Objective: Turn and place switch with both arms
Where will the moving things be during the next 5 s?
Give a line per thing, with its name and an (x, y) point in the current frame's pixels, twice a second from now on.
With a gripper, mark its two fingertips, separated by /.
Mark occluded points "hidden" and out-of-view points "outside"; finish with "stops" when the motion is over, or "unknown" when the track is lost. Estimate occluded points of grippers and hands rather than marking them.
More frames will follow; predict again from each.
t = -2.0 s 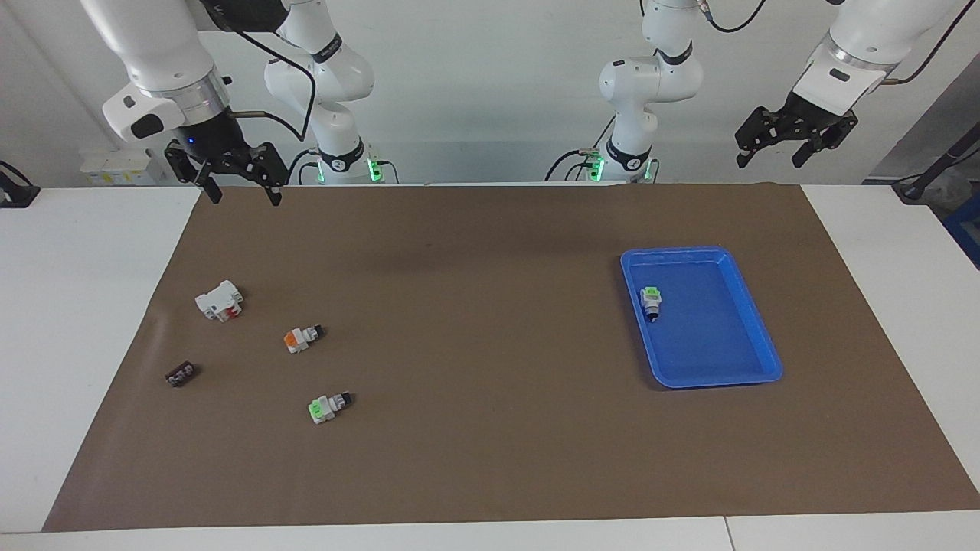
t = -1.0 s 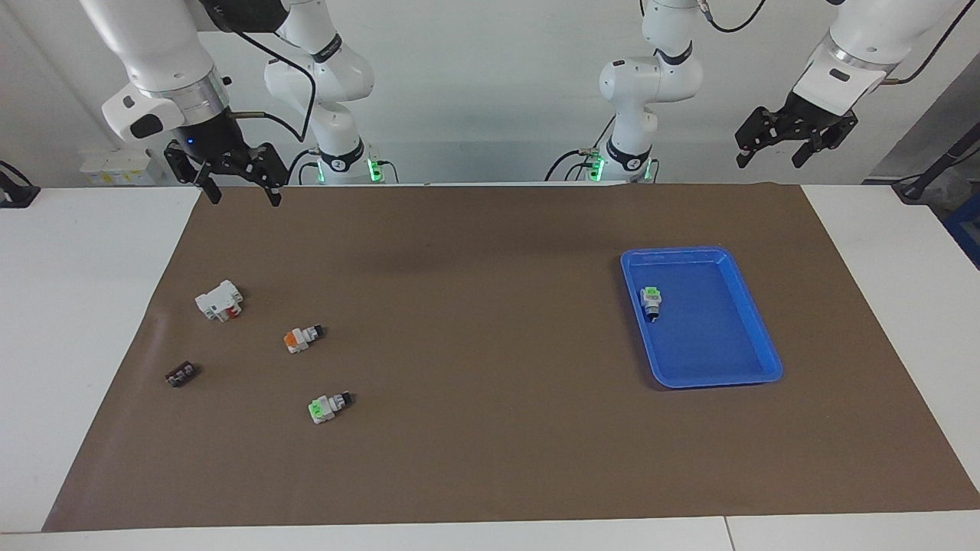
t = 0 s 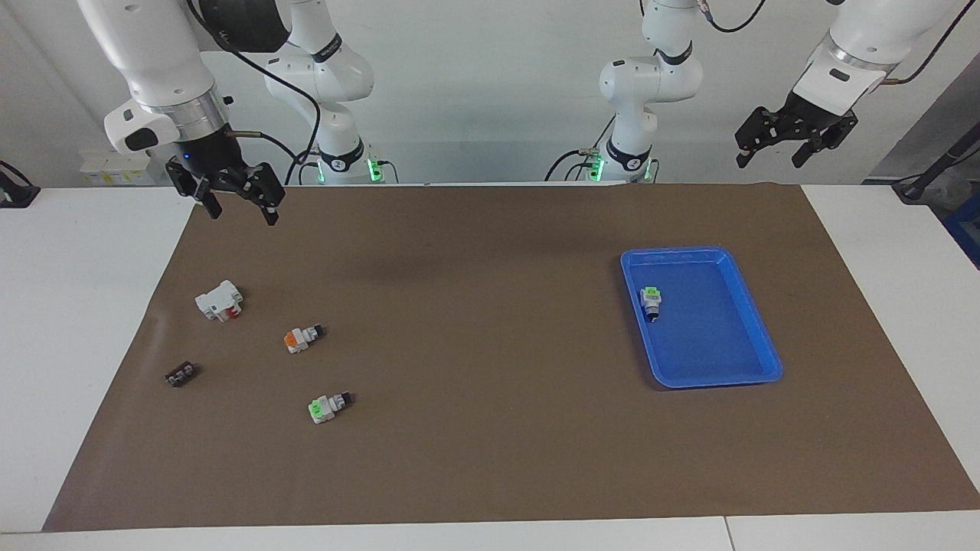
orange and white switch with black knob: (302, 338) (302, 338) (302, 338) (302, 338) (302, 338) (302, 338) (303, 336) (312, 328) (336, 291) (409, 226) (442, 192)
robot's left gripper: (744, 163)/(796, 162) (744, 163)/(796, 162) (744, 163)/(796, 162) (744, 163)/(796, 162) (744, 163)/(796, 162) (744, 163)/(796, 162) (744, 163)/(796, 162) (744, 163)/(796, 162) (744, 163)/(796, 162) (740, 159)/(792, 158) (707, 154)/(758, 156)
robot's right gripper: (219, 215)/(272, 222) (233, 231)/(280, 242) (236, 239)/(279, 254) (261, 303)/(295, 325) (292, 320)/(316, 348) (279, 319)/(295, 350) (293, 332)/(305, 360) (307, 336)/(312, 350) (335, 287)/(340, 301) (409, 228)/(413, 244) (462, 181)/(468, 198)

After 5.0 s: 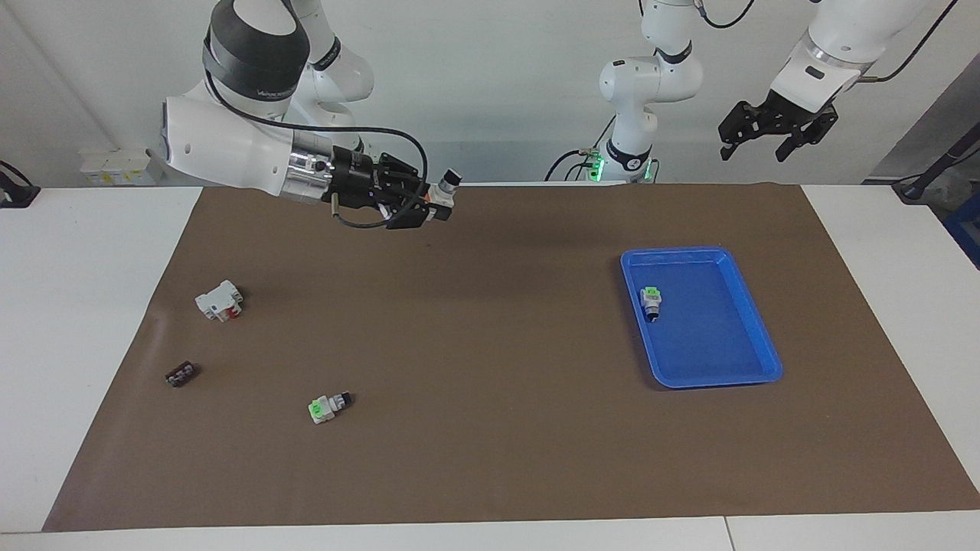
orange and white switch with black knob: (443, 191) (506, 159) (544, 156) (545, 158) stops
robot's left gripper: (705, 154)/(756, 156) (631, 134)/(670, 141) (584, 115)/(615, 120) (569, 135)/(585, 127) (552, 148)/(557, 144) (554, 147)/(556, 144) (555, 145)/(556, 144) (556, 146)/(559, 146) stops
robot's right gripper: (463, 180)/(469, 197) (513, 164)/(520, 180) (537, 163)/(544, 178) (539, 162)/(547, 178) stops

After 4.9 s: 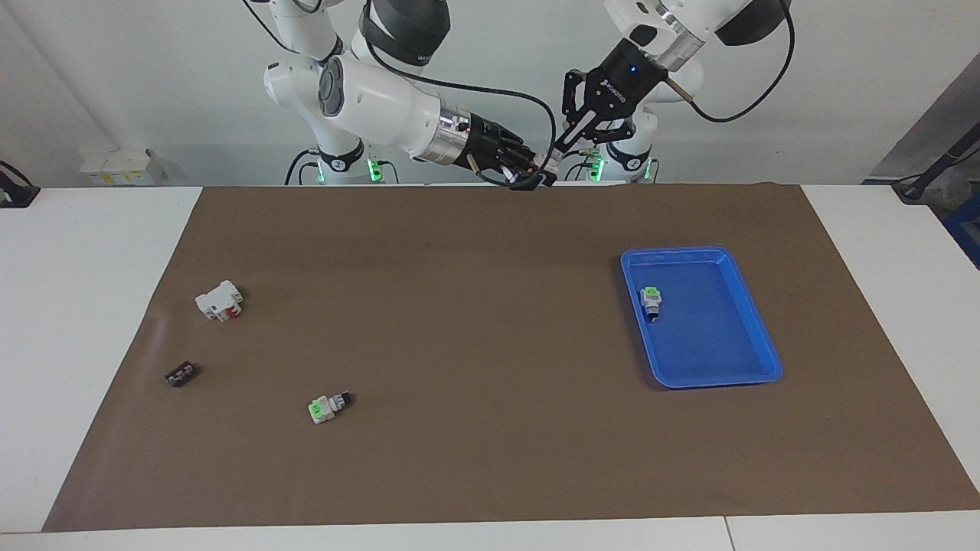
orange and white switch with black knob: (551, 162) (551, 162) (553, 164) (560, 172) (609, 205) (662, 244) (676, 275) (671, 286) stops
robot's left gripper: (560, 145)/(563, 149) (560, 145)/(563, 149) (560, 145)/(564, 149) (576, 158)/(580, 162) (621, 187)/(625, 191) (671, 224)/(675, 227) (687, 260)/(691, 263) (679, 275)/(682, 278) (668, 257)/(698, 280) (682, 248)/(726, 262) (724, 224)/(776, 232)
robot's right gripper: (544, 165)/(552, 180) (544, 165)/(552, 180) (544, 165)/(552, 180) (520, 147)/(539, 177) (475, 166)/(504, 186) (389, 216)/(427, 225) (290, 244)/(343, 250) (260, 229)/(316, 233) (254, 210)/(310, 214) (236, 201)/(291, 208) (233, 201)/(288, 208)

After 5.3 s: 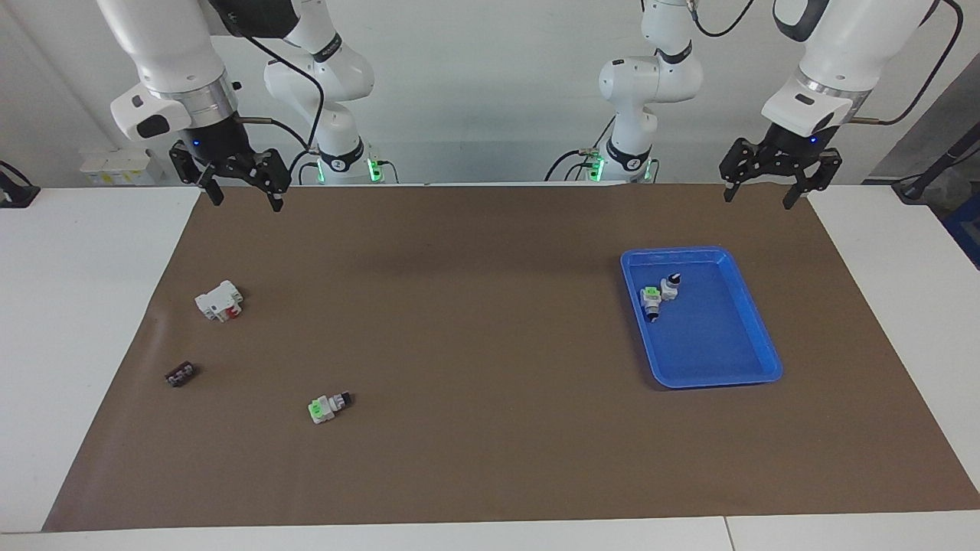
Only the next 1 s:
robot's left gripper: (731, 197)/(786, 203) (733, 175)/(789, 180) (740, 174)/(795, 177)

